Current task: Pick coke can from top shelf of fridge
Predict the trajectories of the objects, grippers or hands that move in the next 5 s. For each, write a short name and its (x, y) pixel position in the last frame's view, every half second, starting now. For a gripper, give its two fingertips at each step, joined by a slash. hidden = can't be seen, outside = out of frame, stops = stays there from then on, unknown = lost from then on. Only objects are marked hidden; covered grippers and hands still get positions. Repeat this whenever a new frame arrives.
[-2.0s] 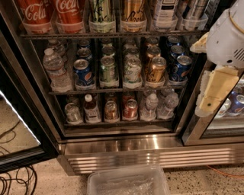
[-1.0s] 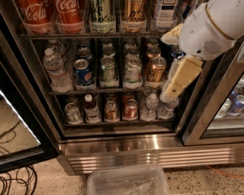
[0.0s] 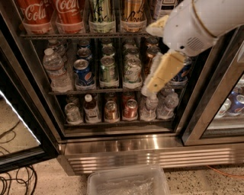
robot gripper: (145, 94)/(146, 30) (102, 81)/(118, 12) (84, 66)/(111, 0) (73, 66)/(101, 0) (38, 65)/(71, 0) (10, 63)/(47, 0) (0, 62)/(39, 0) (0, 66)/(35, 0) (0, 70)/(40, 0) (0, 76)/(34, 2) (0, 82)/(29, 4)

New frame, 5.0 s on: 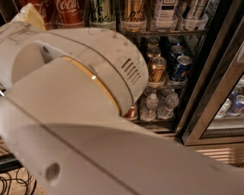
robot gripper: (0, 82)/(29, 4) (0, 84)/(38, 7) (0, 80)/(57, 10) (0, 78)/(57, 8) (0, 76)/(63, 10) (1, 76)/(70, 13) (4, 76)/(75, 17) (3, 75)/(74, 15) (4, 70)/(75, 11) (10, 59)/(75, 7) (0, 46)/(56, 0)

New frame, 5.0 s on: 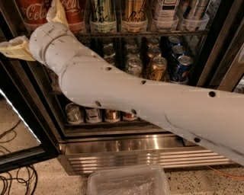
robot gripper: (0, 46)/(56, 0) (0, 47)/(56, 0) (0, 49)/(51, 1) (0, 42)/(44, 1) (0, 35)/(38, 0) (0, 27)/(39, 0) (0, 21)/(38, 0) (0, 17)/(40, 0) (0, 12)/(41, 0) (1, 9)/(42, 0) (3, 10)/(43, 0)

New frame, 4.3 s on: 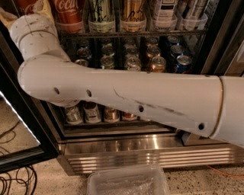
red coke can: (36, 12) (36, 12) (36, 12) (35, 12) (33, 11) (32, 11) (30, 11) (26, 7) hidden (26, 7) (30, 15)
robot gripper: (0, 9)/(42, 0) (2, 10)/(42, 0) (5, 11)/(43, 0) (7, 11)/(42, 0) (6, 10)/(40, 0) (8, 8)/(39, 0) (8, 7)/(36, 0) (2, 2)/(34, 0) (0, 0)/(32, 0) (0, 0)/(32, 0) (6, 9)/(37, 0)

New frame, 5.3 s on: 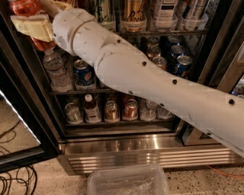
red coke can: (34, 23) (31, 32) (27, 41) (26, 49) (29, 58) (33, 66) (31, 85) (23, 113) (20, 124) (24, 121) (34, 113)
robot gripper: (12, 18)/(41, 0) (7, 27)/(38, 9) (3, 37)/(35, 19) (1, 45)/(35, 28) (4, 53)/(40, 36) (8, 61)/(45, 45) (5, 81)/(45, 64) (1, 114)/(39, 92) (0, 128)/(36, 103) (1, 123)/(41, 100) (5, 110)/(51, 94)

